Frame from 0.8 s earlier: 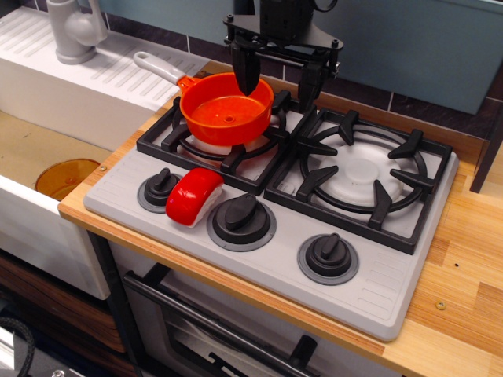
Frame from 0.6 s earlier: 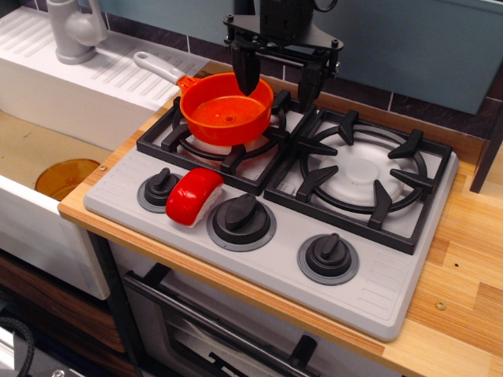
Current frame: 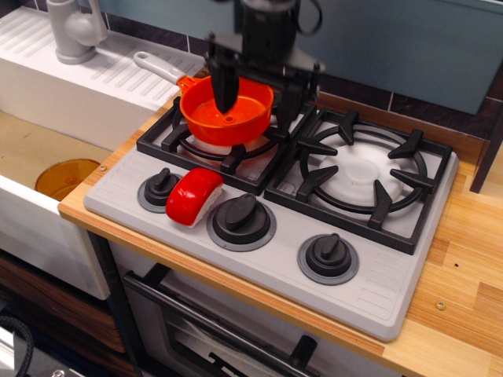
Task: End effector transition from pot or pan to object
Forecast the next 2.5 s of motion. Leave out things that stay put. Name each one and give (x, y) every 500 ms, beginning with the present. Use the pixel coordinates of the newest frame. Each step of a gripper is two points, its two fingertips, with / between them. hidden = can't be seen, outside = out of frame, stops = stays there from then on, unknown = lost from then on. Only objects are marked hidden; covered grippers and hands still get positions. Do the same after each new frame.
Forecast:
black robot gripper: (225, 112)/(284, 129) (209, 108)/(269, 131) (160, 113)/(219, 137) (167, 137)/(226, 161) (169, 149)/(227, 173) (166, 170)/(221, 194)

